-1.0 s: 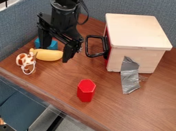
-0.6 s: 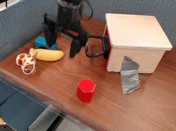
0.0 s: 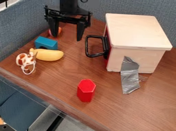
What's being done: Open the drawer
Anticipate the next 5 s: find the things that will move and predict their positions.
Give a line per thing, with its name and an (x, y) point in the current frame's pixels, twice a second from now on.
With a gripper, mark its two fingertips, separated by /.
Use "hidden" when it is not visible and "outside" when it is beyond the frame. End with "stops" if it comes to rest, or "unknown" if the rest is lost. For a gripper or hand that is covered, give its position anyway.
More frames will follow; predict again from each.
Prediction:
wooden drawer with red front and black handle: (129, 46) (129, 46) (129, 46) (129, 46) (129, 46) (129, 46) (129, 46) (129, 46) (128, 46) (120, 45) (112, 45)
black robot gripper: (55, 37)/(79, 41) (64, 44)/(87, 47) (72, 50)/(93, 53) (69, 45)/(89, 46) (71, 48)/(91, 48) (76, 51)/(91, 51) (81, 52)/(89, 52) (84, 53)/(88, 53) (82, 54)/(87, 54) (73, 52)/(77, 52) (65, 50)/(69, 50)

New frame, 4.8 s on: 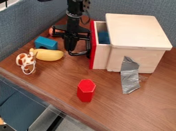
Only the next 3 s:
wooden drawer with red front and black handle: (114, 45) (109, 44) (105, 44) (102, 44) (99, 43) (97, 43) (96, 43)
black robot gripper: (67, 51)/(71, 51) (62, 49)/(66, 50) (57, 48)/(62, 48) (55, 47)/(59, 47) (52, 46)/(57, 47) (47, 45)/(56, 46) (41, 44)/(58, 46)

